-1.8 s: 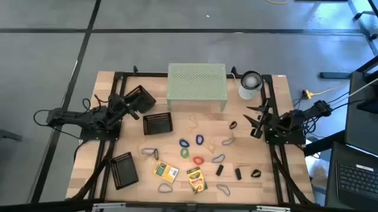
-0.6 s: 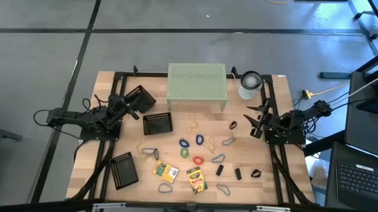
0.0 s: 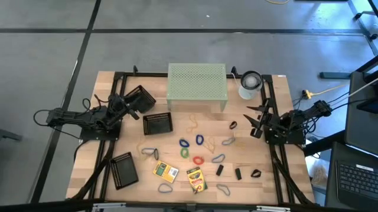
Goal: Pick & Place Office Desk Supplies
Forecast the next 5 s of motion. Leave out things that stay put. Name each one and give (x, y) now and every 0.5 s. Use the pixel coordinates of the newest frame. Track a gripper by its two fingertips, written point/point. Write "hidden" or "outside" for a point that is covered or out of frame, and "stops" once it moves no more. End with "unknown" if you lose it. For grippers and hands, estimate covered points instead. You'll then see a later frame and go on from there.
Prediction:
robot's left gripper: (139, 94)/(143, 97) (139, 93)/(142, 97) (145, 100)/(146, 105) (150, 107)/(151, 112) (154, 107)/(154, 112) (164, 109)/(165, 115) (174, 108)/(176, 115) (181, 115)/(182, 123) (172, 144)/(173, 151) (165, 157)/(164, 163) (160, 157)/(160, 163)
robot's right gripper: (244, 115)/(247, 107) (244, 116)/(247, 108) (246, 117)/(247, 110) (243, 120)/(243, 113) (239, 117)/(241, 110) (234, 111)/(237, 104) (229, 108)/(232, 101) stops

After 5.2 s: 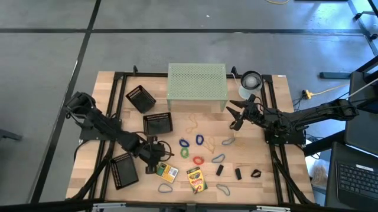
robot's left gripper: (160, 154)/(160, 160) (155, 155)/(156, 160) (155, 154)/(155, 159) (156, 156)/(156, 156) (169, 151)/(169, 151) (167, 125)/(167, 125) (146, 99)/(146, 99) (144, 95)/(144, 95) (140, 97)/(141, 98) (144, 97)/(146, 99) (160, 126)/(161, 128)

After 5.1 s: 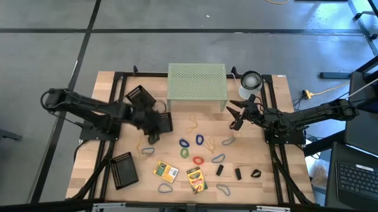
robot's left gripper: (161, 133)/(162, 136) (157, 148)/(158, 153) (151, 151)/(153, 157) (153, 150)/(154, 156) (155, 154)/(155, 154) (170, 145)/(170, 145) (167, 123)/(167, 124) (148, 100)/(148, 100) (142, 94)/(142, 94) (141, 91)/(142, 92) (145, 90)/(149, 92)

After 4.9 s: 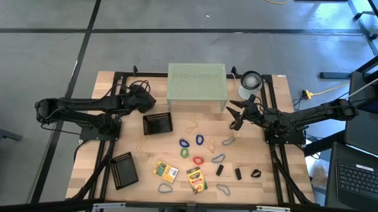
robot's left gripper: (142, 90)/(146, 92) (158, 115)/(160, 118) (156, 139)/(157, 144) (149, 151)/(150, 156) (138, 140)/(140, 145) (141, 142)/(143, 147) (137, 139)/(140, 143) (141, 142)/(141, 142) (153, 146)/(153, 146) (172, 139)/(172, 139) (172, 132)/(172, 132)

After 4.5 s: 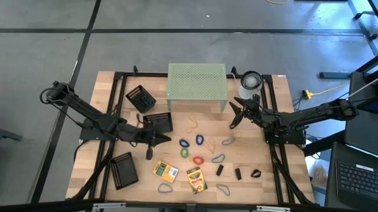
robot's left gripper: (172, 139)/(172, 139) (172, 132)/(172, 132) (162, 107)/(162, 107) (154, 92)/(154, 92) (149, 91)/(149, 91) (139, 90)/(140, 90) (137, 89)/(142, 92) (147, 97)/(151, 100) (164, 106)/(166, 110) stops
robot's right gripper: (230, 102)/(234, 98) (230, 102)/(234, 98) (230, 102)/(234, 98) (230, 102)/(234, 98) (230, 102)/(234, 98) (230, 102)/(234, 98) (230, 102)/(234, 98) (225, 110)/(228, 105) (227, 126)/(228, 121) (231, 129)/(232, 123) (232, 130)/(234, 124)

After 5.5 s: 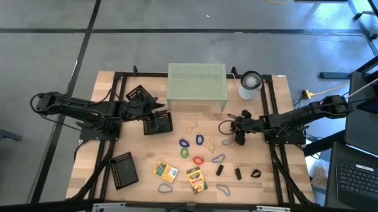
thick black hair tie: (233, 125) (224, 126) (215, 125) (203, 121) (190, 123) (189, 124) (188, 125) (188, 125) (188, 125) (181, 114) (162, 103)
robot's left gripper: (165, 106)/(167, 110) (165, 106)/(167, 111) (176, 110)/(178, 117) (189, 112)/(190, 120) (191, 114)/(192, 122) (192, 121)/(192, 128) (192, 124)/(192, 124) (192, 125)/(192, 125) (192, 125)/(192, 125) (185, 113)/(185, 113) (163, 102)/(163, 103)
robot's right gripper: (230, 130)/(232, 126) (225, 129)/(225, 128) (213, 129)/(213, 129) (198, 124)/(198, 124) (186, 127)/(186, 127) (185, 127)/(185, 126) (185, 127)/(185, 126) (190, 130)/(189, 123) (204, 127)/(205, 120) (206, 129)/(207, 123) (206, 131)/(207, 125)

